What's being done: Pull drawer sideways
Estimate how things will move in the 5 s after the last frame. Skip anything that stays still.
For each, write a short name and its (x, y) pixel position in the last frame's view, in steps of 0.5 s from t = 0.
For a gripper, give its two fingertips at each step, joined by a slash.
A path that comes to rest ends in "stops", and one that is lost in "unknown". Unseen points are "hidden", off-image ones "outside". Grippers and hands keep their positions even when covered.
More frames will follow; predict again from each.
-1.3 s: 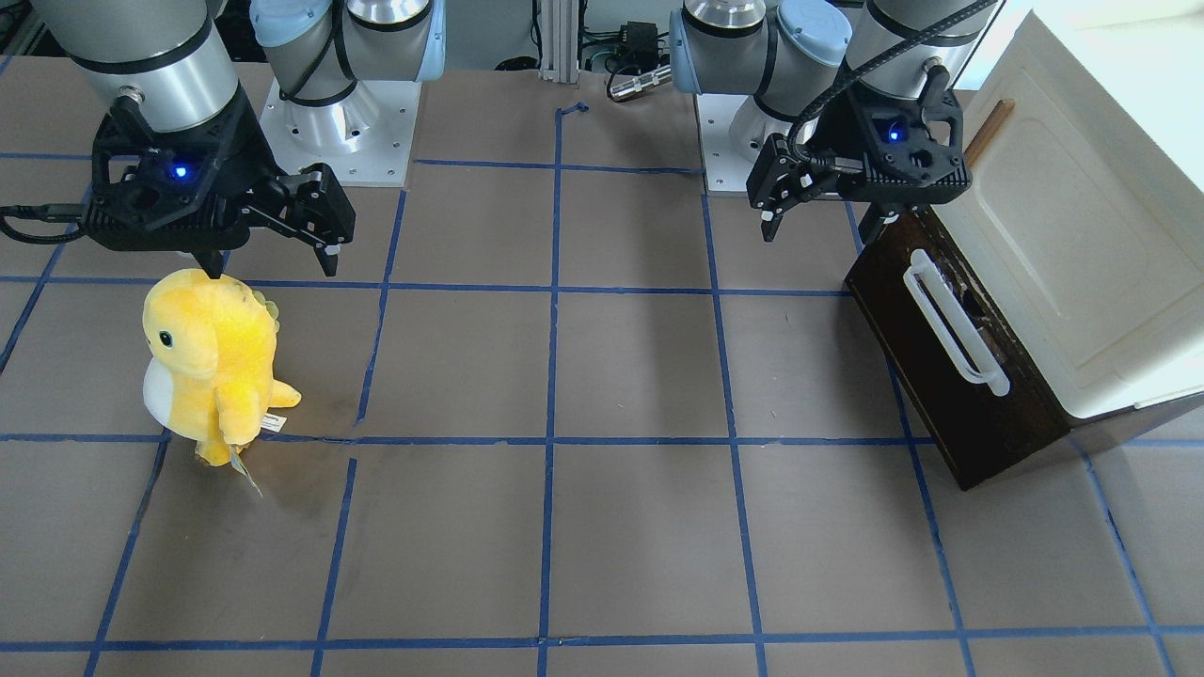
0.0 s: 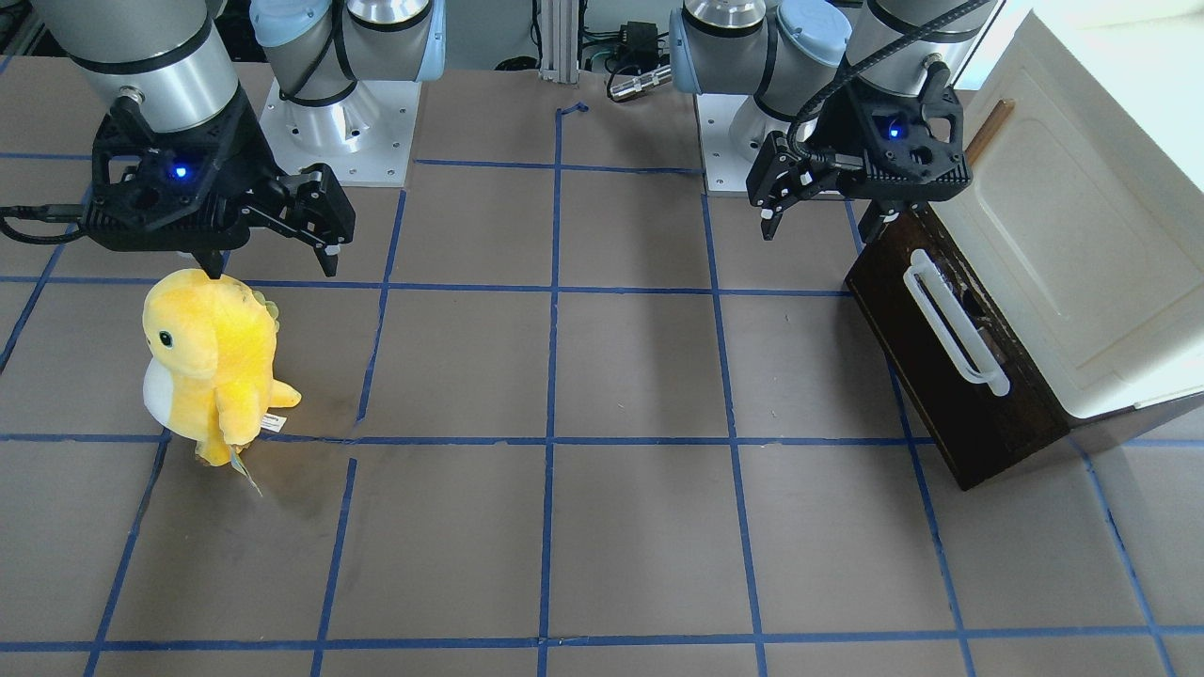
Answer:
right gripper: (768, 239)/(871, 239) (768, 239)/(871, 239) (799, 258)/(872, 252) (834, 280)/(872, 267) (867, 295)/(881, 279) (896, 301)/(902, 284) (925, 306)/(923, 290) (949, 311)/(941, 295) (952, 314)/(945, 301) (952, 317)/(946, 306) (948, 321)/(942, 311)

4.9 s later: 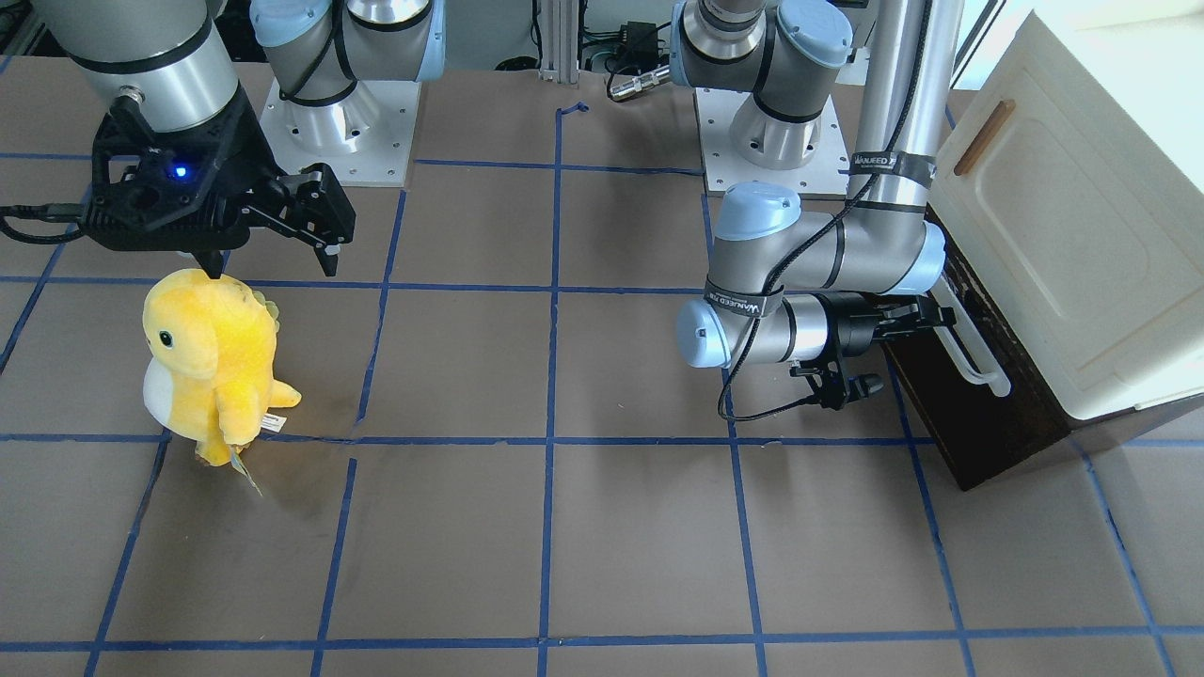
dark brown drawer with white handle: (1023, 322) (1012, 324) (1000, 326) (988, 328) (975, 329) (961, 331) (956, 332) stops
right gripper: (952, 320)/(946, 310) (937, 323)/(931, 313) (922, 326)/(917, 316) (907, 329)/(902, 318) (893, 331)/(887, 320) (879, 333)/(873, 322) (882, 331)/(865, 309) (867, 323)/(850, 296) (814, 304)/(819, 282) (768, 277)/(808, 262) (735, 236)/(831, 234)

